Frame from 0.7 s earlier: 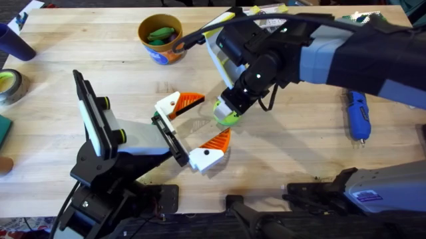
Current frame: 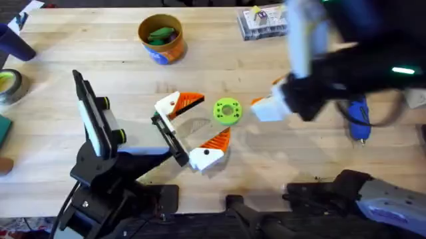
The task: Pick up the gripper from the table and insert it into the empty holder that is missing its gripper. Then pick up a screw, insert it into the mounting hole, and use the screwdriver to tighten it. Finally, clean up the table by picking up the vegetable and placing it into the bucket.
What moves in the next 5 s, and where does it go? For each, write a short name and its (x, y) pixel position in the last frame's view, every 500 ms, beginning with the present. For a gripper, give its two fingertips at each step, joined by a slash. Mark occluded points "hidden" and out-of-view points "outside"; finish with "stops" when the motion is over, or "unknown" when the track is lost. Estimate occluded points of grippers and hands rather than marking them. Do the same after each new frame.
robot's right gripper: (256, 105)/(274, 89) (250, 109)/(268, 96) (232, 119)/(247, 109) (234, 118)/(241, 113) (233, 116)/(239, 112) (235, 116)/(237, 115) (237, 115)/(237, 115) (228, 78)/(228, 78) (191, 66)/(191, 66) (172, 92)/(172, 92) (173, 95)/(173, 95)

